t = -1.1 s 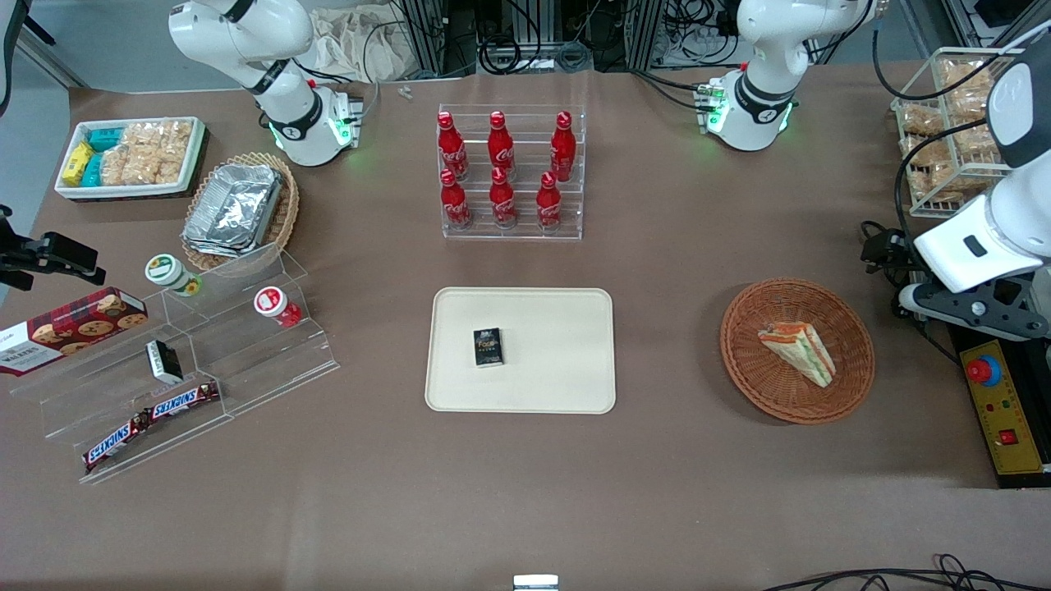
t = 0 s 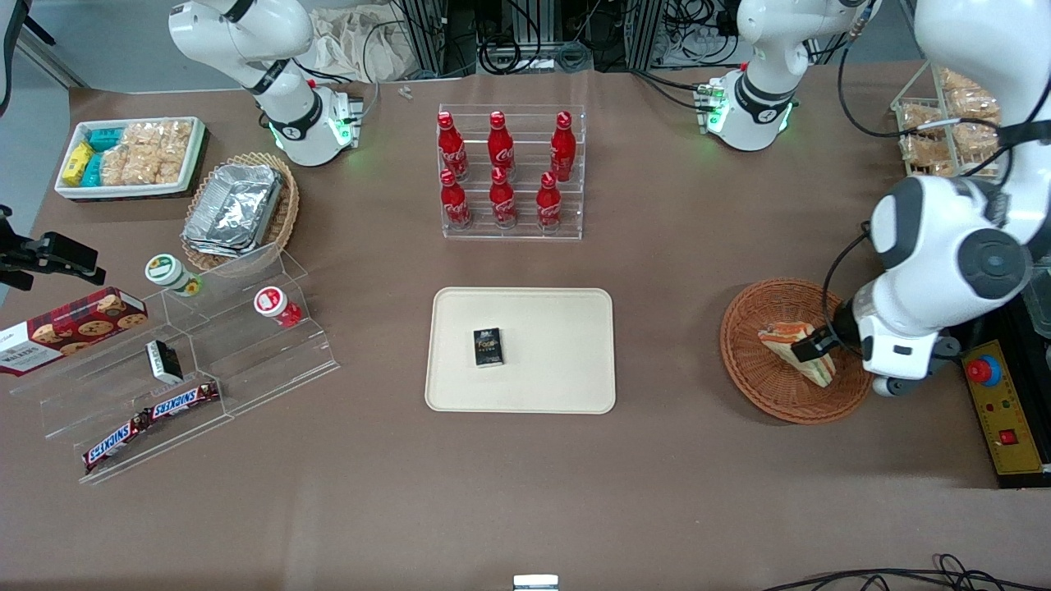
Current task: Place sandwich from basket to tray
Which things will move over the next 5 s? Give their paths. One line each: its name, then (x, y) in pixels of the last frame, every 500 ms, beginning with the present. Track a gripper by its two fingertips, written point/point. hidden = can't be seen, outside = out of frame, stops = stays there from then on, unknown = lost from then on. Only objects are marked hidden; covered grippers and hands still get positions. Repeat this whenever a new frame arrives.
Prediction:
wrapped triangular sandwich: (800, 351) (800, 351) (800, 351) (806, 355) (813, 359) (816, 361) hidden hidden hidden (585, 348) (585, 348)
robot gripper: (796, 351)/(811, 337) (795, 355)/(810, 341) (793, 358)/(808, 345) (800, 361)/(815, 347) (808, 363)/(821, 350) (771, 362)/(785, 351) (687, 357)/(705, 350) (603, 351)/(624, 350) (601, 350)/(627, 350) (642, 350)/(675, 350) (742, 310)/(779, 310)

